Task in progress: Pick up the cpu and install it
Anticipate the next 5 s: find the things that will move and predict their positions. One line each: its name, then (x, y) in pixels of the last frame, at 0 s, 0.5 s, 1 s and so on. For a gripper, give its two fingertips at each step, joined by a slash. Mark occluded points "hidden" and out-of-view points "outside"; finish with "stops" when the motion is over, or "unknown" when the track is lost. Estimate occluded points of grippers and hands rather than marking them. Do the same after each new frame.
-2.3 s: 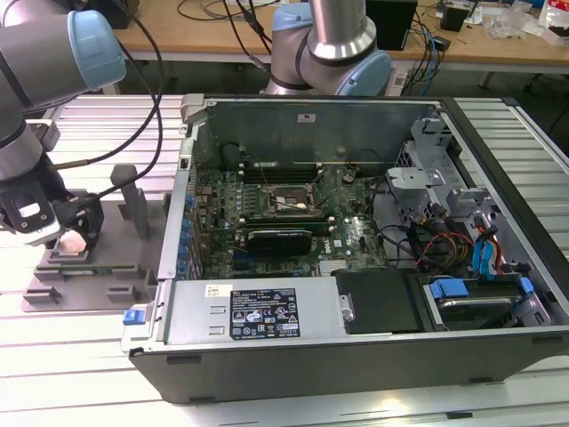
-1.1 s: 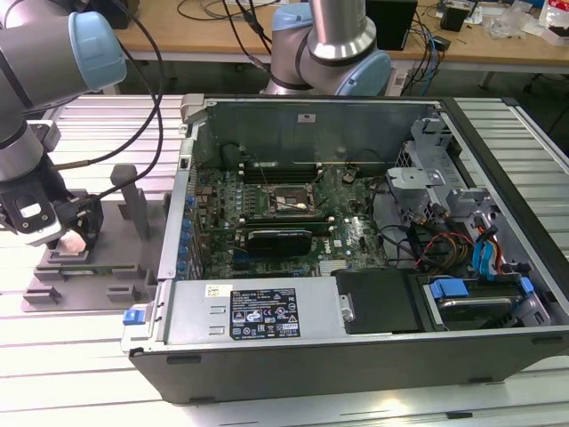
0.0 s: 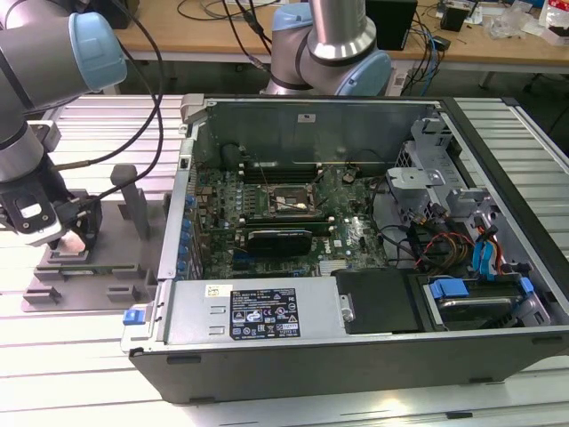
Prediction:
square silver CPU: (71, 244) (71, 244) (69, 241) (65, 234) (60, 227) (55, 220) (50, 213) (46, 209) (43, 205) (41, 202) (39, 199)
gripper: (98, 246)/(64, 247) (96, 246)/(67, 247) (93, 242)/(64, 243) (91, 238)/(61, 240) (85, 229)/(54, 230) (80, 221)/(48, 222) (77, 216)/(45, 217) (74, 212)/(42, 213) (72, 209)/(40, 210) (71, 206)/(38, 207) (69, 202)/(35, 204)

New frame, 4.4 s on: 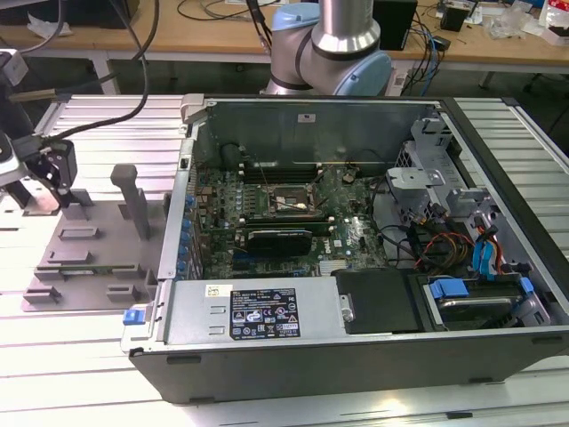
square silver CPU: (42, 203) (40, 199) (37, 196) (34, 192) (31, 187) (28, 183) (23, 177) (17, 169) (12, 160) (6, 151) (1, 142)
gripper: (71, 207)/(38, 208) (69, 203)/(36, 204) (67, 200)/(33, 201) (65, 196)/(31, 197) (63, 194)/(28, 195) (60, 189)/(25, 190) (57, 183)/(21, 184) (51, 174)/(14, 175) (46, 166)/(8, 167) (42, 160)/(4, 161) (37, 152)/outside

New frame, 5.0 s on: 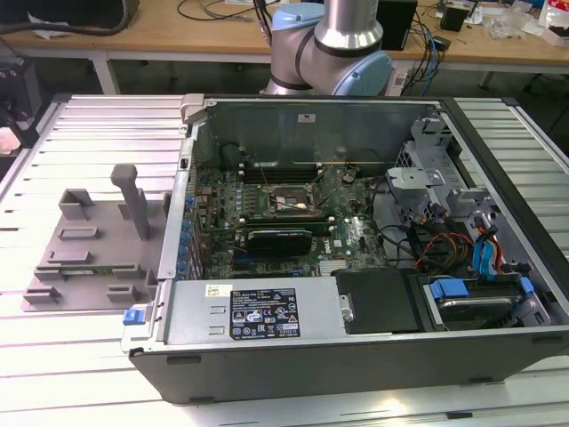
square silver CPU: (1, 142) (0, 133) (0, 125) (0, 122) (2, 122) (9, 122) (19, 122) (31, 122) (44, 122) (56, 122) (70, 122)
gripper: (37, 152)/outside (31, 142)/outside (26, 134)/outside (29, 133)/outside (36, 133)/outside (44, 133)/(3, 134) (53, 133)/(12, 134) (62, 133)/(22, 133) (72, 132)/(32, 133) (91, 132)/(50, 133) (104, 132)/(64, 133)

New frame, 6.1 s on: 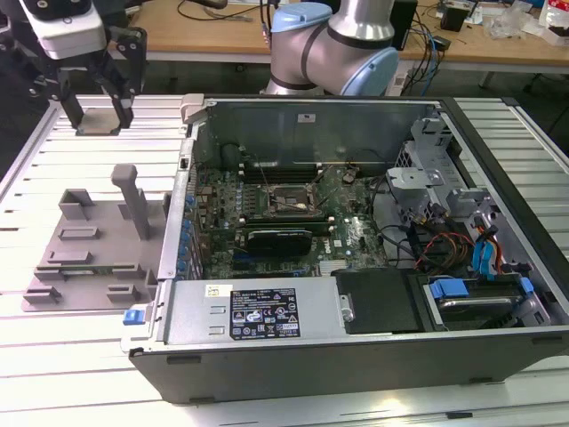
square silver CPU: (100, 122) (116, 122) (132, 122) (147, 122) (158, 121) (176, 121) (193, 121) (209, 120) (230, 120) (254, 120) (260, 121)
gripper: (130, 132)/(90, 132) (145, 131)/(106, 132) (161, 131)/(122, 132) (174, 131)/(135, 132) (186, 131)/(147, 132) (205, 131)/(167, 131) (217, 130)/(179, 131) (232, 130)/(194, 131) (251, 130)/(213, 131) (275, 129)/(238, 130) (286, 129)/(249, 130)

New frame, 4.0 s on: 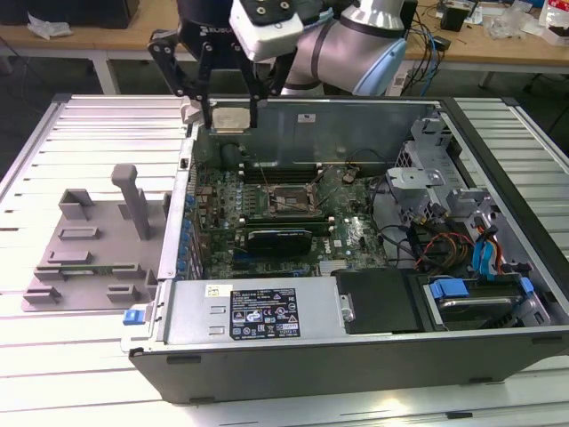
square silver CPU: (230, 120) (254, 120) (260, 121) (268, 123) (267, 130) (267, 136) (270, 140) (281, 142) (291, 144) (301, 149) (301, 151)
gripper: (251, 130)/(213, 131) (275, 129)/(238, 130) (286, 129)/(249, 130) (286, 133)/(249, 134) (285, 140)/(250, 141) (285, 145)/(250, 146) (291, 147)/(256, 148) (299, 149)/(265, 150) (310, 150)/(276, 151) (317, 155)/(284, 156) (315, 157)/(283, 158)

